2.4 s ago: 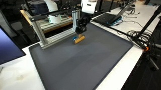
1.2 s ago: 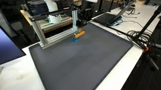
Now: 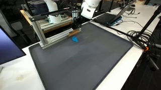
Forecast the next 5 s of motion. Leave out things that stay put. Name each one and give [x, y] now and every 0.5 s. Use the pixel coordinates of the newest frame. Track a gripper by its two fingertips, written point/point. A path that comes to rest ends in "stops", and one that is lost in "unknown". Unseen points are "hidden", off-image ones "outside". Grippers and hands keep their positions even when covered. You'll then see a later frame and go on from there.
wooden roller: [74, 32] [74, 36] [77, 39] [81, 41] [84, 40] [84, 38] [81, 28] [81, 26] [81, 27] [81, 33] [80, 40]
blue dough: [75, 39] [75, 39] [78, 42] [80, 44] stops
gripper: [75, 26]/[79, 24] [75, 30]/[79, 29] [78, 32]/[82, 31] [83, 33]/[87, 31] [85, 31]/[89, 29] [84, 29]/[88, 27] [81, 16]/[83, 14] [83, 13]/[82, 10] [83, 14]/[82, 11] [84, 21]/[82, 18] [83, 30]/[81, 27]

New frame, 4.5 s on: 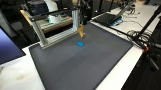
wooden roller: [81, 32] [81, 40] [80, 42] [80, 42] [81, 42] [81, 41] [82, 41] [82, 41] [82, 41] [82, 41] [81, 42]
gripper: [84, 20]/[82, 17] [83, 30]/[81, 27] [83, 33]/[80, 30] [84, 33]/[81, 30] [84, 33]/[81, 30] [85, 32]/[82, 29] [86, 32]/[83, 29] [86, 31]/[83, 29] [85, 32]/[82, 29] [82, 33]/[80, 30] [80, 33]/[78, 30]

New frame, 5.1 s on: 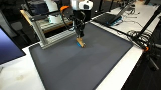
wooden roller: [80, 42] [79, 42] [77, 43] [75, 45] [76, 43] [74, 34] [74, 32] [75, 31] [76, 30] [75, 27] [73, 24]
gripper: [80, 33]/[78, 30] [79, 33]/[77, 31] [78, 34]/[76, 31] [76, 35]/[73, 32] [78, 32]/[76, 29] [77, 22]/[75, 19] [77, 16]/[78, 13] [74, 15]/[77, 13] [72, 17]/[76, 15] [70, 18]/[74, 17] [70, 11]/[74, 10]

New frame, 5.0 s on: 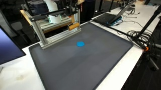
wooden roller: [73, 24] [72, 21] [70, 21] [69, 20] [69, 20] stops
gripper: [70, 11]/[74, 10] [68, 8]/[73, 7] [67, 9]/[71, 8] [66, 8]/[70, 7] [65, 7]/[69, 6] [63, 7]/[69, 6] [61, 5]/[70, 4] [62, 2]/[70, 2] outside [79, 6]/[83, 4] [86, 18]/[88, 16]

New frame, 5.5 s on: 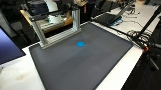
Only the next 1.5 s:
gripper: [90, 21]/[91, 18] [92, 16]/[94, 12] [92, 4]/[98, 1] [87, 1]/outside

